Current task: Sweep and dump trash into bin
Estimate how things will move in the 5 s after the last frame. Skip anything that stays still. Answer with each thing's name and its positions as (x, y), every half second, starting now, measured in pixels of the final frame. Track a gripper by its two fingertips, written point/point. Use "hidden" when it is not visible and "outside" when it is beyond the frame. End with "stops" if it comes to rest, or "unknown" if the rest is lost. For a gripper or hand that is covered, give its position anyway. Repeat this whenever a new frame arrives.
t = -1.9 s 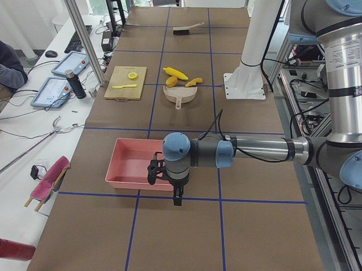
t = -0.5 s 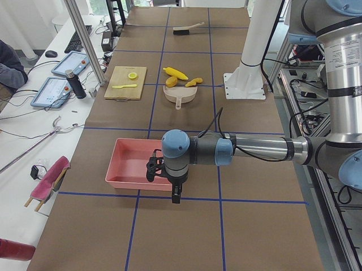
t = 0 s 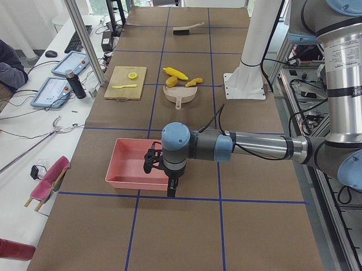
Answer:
beige hand brush with black bristles: (186, 29) (186, 29) (186, 29) (186, 29) (186, 29) (186, 29) (186, 29) (185, 29) (185, 29) (177, 27) (166, 24)
robot's left gripper: (171, 192)/(175, 172) (163, 180)/(171, 162) (163, 153)/(175, 140) (170, 119)/(185, 112) (174, 107)/(189, 106) (171, 106)/(186, 106) (167, 105)/(182, 105) (168, 105)/(183, 106) (171, 106)/(185, 107) (175, 106)/(189, 107) (175, 104)/(189, 105)
robot's right gripper: (179, 7)/(179, 2) (177, 5)/(178, 0) (185, 14)/(186, 10) (194, 21)/(193, 17) (197, 25)/(195, 20) (197, 28)/(196, 23) (199, 30)/(197, 25) (199, 30)/(198, 27) (199, 30)/(198, 28) (195, 26)/(194, 25) (184, 24)/(183, 22)

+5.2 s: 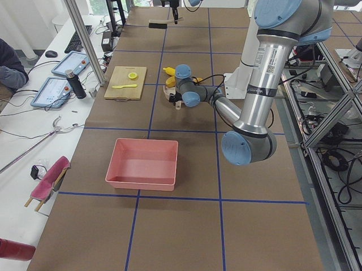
beige hand brush with black bristles: (162, 23) (166, 31) (170, 39) (174, 48) (177, 55) (180, 63) (180, 69) (179, 75) stops
yellow corn cob: (176, 73) (176, 73) (176, 73) (176, 73) (176, 73) (176, 74) (176, 78) (175, 83) (176, 85) (176, 87) (176, 89)
yellow-brown potato: (171, 81) (171, 81) (171, 81) (171, 81) (171, 81) (171, 82) (171, 85) (171, 88) (172, 90) (173, 92) (174, 93)
robot's right gripper: (178, 25)/(178, 23) (175, 30)/(174, 29) (182, 37)/(181, 35) (190, 47)/(189, 45) (191, 57)/(191, 55) (197, 65)/(196, 63) (199, 70)/(198, 68) (195, 80)/(195, 78) (195, 83)/(194, 81) (196, 84)/(195, 83) (198, 80)/(198, 79)

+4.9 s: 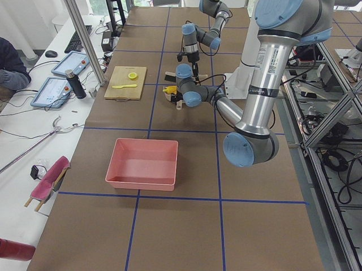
beige hand brush with black bristles: (181, 77) (178, 63) (180, 58) (187, 61) (194, 66) (201, 71) (201, 76) (200, 76) (193, 68) (186, 59) (182, 51)
robot's left gripper: (177, 104)/(190, 104) (177, 104)/(190, 104) (177, 105)/(189, 105) (176, 106)/(188, 105) (176, 105)/(186, 105) (178, 105)/(184, 105) (180, 105)/(182, 105) stops
robot's right gripper: (198, 82)/(198, 81) (195, 66)/(196, 65) (196, 59)/(197, 58) (211, 65)/(211, 63) (217, 70)/(217, 68) (216, 71)/(216, 69) (215, 76)/(215, 74) (214, 77)/(214, 75) (209, 71)/(209, 70) (203, 60)/(204, 58) (200, 51)/(201, 50)

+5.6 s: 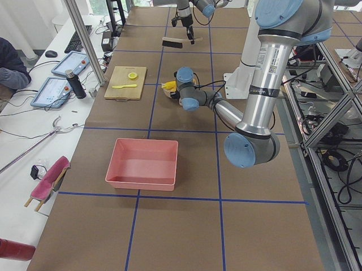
beige hand brush with black bristles: (177, 42) (174, 36) (179, 33) (184, 30) (183, 30) (183, 31) stops
beige dustpan: (178, 91) (168, 89) (159, 97) (151, 107) (149, 114) (146, 132) (148, 156) (145, 167) (140, 172) (135, 168) (139, 153)
yellow corn cob: (174, 85) (164, 82) (155, 89) (147, 96) (146, 105) (141, 122) (141, 147) (138, 156) (135, 157) (148, 159) (148, 168)
yellow-brown potato: (175, 89) (168, 86) (160, 93) (153, 102) (152, 110) (149, 127) (150, 150) (149, 158) (145, 160) (136, 155) (129, 155)
yellow-brown ginger root: (190, 84) hidden hidden (163, 97) (162, 103) (159, 116) (159, 138) (159, 149) (158, 154) hidden (166, 156)
robot's left gripper: (181, 99)/(181, 99) (174, 97)/(175, 97) (167, 105)/(167, 105) (166, 112)/(166, 112) (167, 121)/(168, 121) (167, 134)/(168, 134) (173, 156)/(173, 156) (172, 173)/(173, 173) (161, 173)/(162, 173) (154, 172)/(155, 172) (155, 158)/(155, 158)
robot's right gripper: (194, 45)/(194, 43) (191, 38)/(191, 36) (195, 32)/(195, 31) (200, 30)/(200, 28) (198, 29)/(198, 28) (198, 31)/(197, 29) (196, 33)/(196, 31) (196, 33)/(195, 32) (194, 34)/(193, 30) (189, 29)/(188, 24) (176, 13)/(176, 8)

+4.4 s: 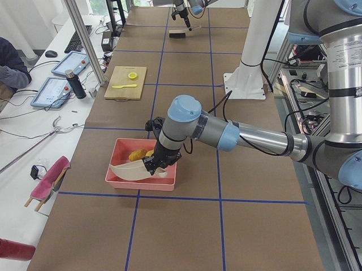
beige dustpan: (135, 171) (136, 160) (153, 122) (168, 100) (181, 93) (186, 90) (186, 90) (186, 91) (186, 92) stops
yellow corn cob: (148, 156) (148, 167) stops
yellow-brown potato: (137, 155) (130, 155) stops
robot's left gripper: (155, 172)/(155, 172) (154, 166)/(155, 166) (159, 129)/(160, 129) (174, 99)/(174, 99) (184, 94)/(185, 94) (182, 93)/(182, 93) (181, 93)/(181, 93) (180, 93)/(181, 93) (173, 89)/(187, 90) (160, 108)/(175, 103) (150, 163)/(161, 148)
robot's right gripper: (191, 31)/(190, 27) (178, 17)/(178, 12) (175, 6)/(176, 1) (178, 6)/(179, 1) (179, 6)/(179, 0) (178, 6)/(179, 1) (174, 4)/(176, 0) (175, 5)/(177, 1) (174, 6)/(177, 2) (176, 8)/(177, 4) (180, 8)/(180, 3)

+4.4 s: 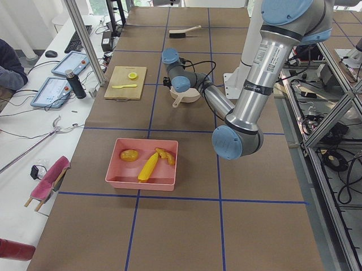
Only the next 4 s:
robot's left gripper: (164, 98)/(179, 96) (149, 149)/(162, 137) (160, 189)/(164, 169) (169, 200)/(169, 179) (168, 204)/(168, 183) (169, 210)/(169, 189) (168, 209)/(168, 188) (166, 208)/(167, 187) (165, 207)/(166, 187)

